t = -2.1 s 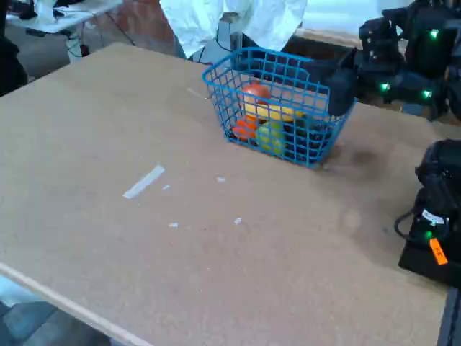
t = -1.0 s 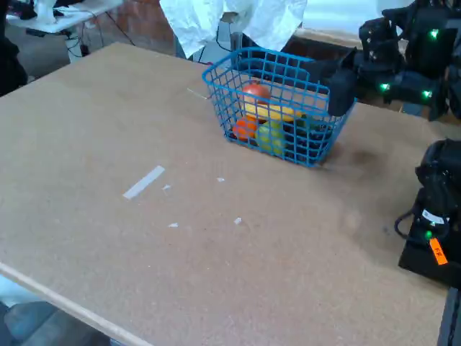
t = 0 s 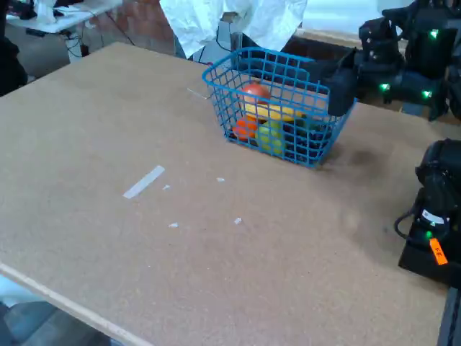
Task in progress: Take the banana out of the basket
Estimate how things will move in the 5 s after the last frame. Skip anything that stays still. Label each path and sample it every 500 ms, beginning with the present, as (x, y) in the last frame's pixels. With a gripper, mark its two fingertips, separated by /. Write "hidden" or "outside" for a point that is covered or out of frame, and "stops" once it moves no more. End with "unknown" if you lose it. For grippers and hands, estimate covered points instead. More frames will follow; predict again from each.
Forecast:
yellow banana: (272, 112) (272, 112) (272, 112) (272, 112) (272, 112) (272, 112) (272, 112) (272, 111) (277, 106) (284, 99) (286, 97)
blue plastic basket: (282, 107) (282, 107) (282, 107) (282, 107) (282, 107) (282, 107) (282, 107) (282, 106) (287, 101) (295, 93) (297, 92)
red pomegranate: (255, 95) (255, 95) (255, 95) (255, 95) (255, 95) (255, 95) (255, 95) (255, 95) (261, 90) (272, 84) (274, 82)
orange-red fruit: (245, 128) (245, 128) (245, 128) (245, 128) (245, 128) (245, 128) (245, 128) (245, 127) (249, 121) (257, 112) (259, 110)
light green fruit: (271, 137) (271, 137) (271, 137) (271, 137) (271, 137) (271, 137) (271, 137) (271, 137) (273, 131) (278, 121) (279, 120)
gripper: (305, 66)/(305, 66) (313, 41)/(313, 41) outside outside outside (269, 26)/(289, 18) (276, 68)/(298, 54) (272, 94)/(290, 77) (268, 100)/(285, 84) (251, 45)/(270, 31) (267, 36)/(289, 24)

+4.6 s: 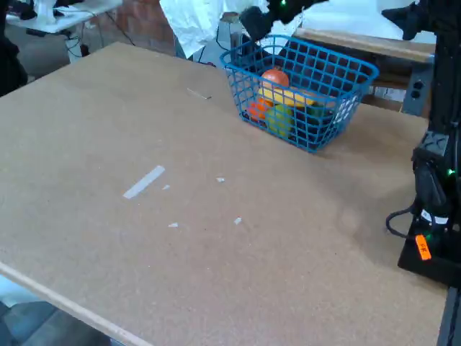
yellow banana: (286, 97) (286, 97) (286, 97) (286, 97) (286, 97) (288, 97) (290, 94) (291, 87) (293, 70) (290, 25) (266, 2)
gripper: (251, 35)/(271, 21) (270, 43)/(292, 32) (271, 70)/(292, 59) (274, 85)/(294, 74) (278, 94)/(295, 81) (279, 100)/(295, 87) (277, 107)/(293, 95) (279, 104)/(289, 97) (278, 84)/(289, 77) (273, 28)/(286, 21) outside

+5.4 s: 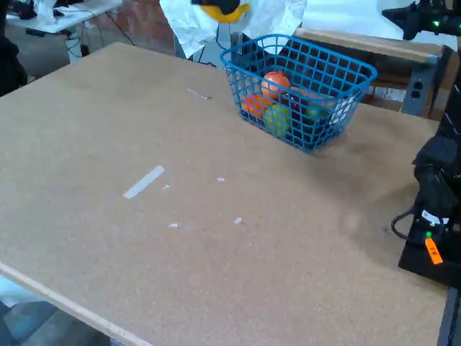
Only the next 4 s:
yellow banana: (216, 6) (218, 51) (220, 96) (240, 150) (261, 177) (261, 196) (248, 211) (243, 216) (232, 216)
gripper: (191, 5)/outside (187, 64)/(190, 54) (215, 112)/(217, 101) (235, 166)/(236, 154) (258, 194)/(259, 182) (264, 214)/(261, 201) (252, 231)/(249, 218) (241, 232)/(241, 218) (231, 226)/(232, 207)

